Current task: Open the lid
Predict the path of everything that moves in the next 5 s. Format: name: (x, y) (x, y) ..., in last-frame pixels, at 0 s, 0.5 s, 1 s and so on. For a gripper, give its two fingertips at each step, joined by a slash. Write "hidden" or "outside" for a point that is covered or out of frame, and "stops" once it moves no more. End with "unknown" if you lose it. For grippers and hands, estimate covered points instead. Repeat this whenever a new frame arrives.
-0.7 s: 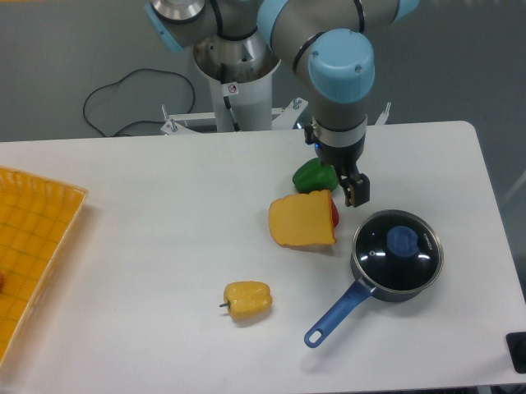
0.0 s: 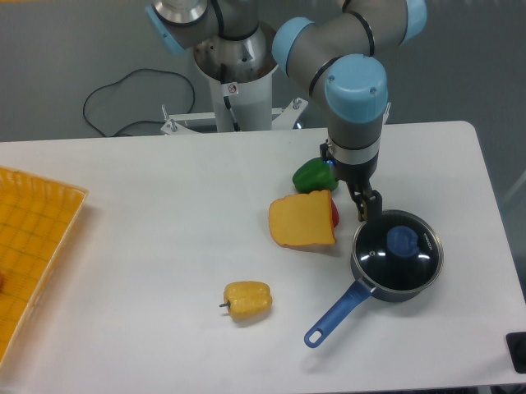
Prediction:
gripper: (363, 217)/(340, 179) (368, 219)/(344, 183) (380, 229)/(362, 190) (402, 261)/(382, 221) (417, 261)/(395, 222) (411, 265)/(395, 225) (400, 252)/(386, 212) (402, 254)/(387, 213) (403, 253)/(388, 216) (402, 249)/(391, 224) (401, 248)/(391, 226)

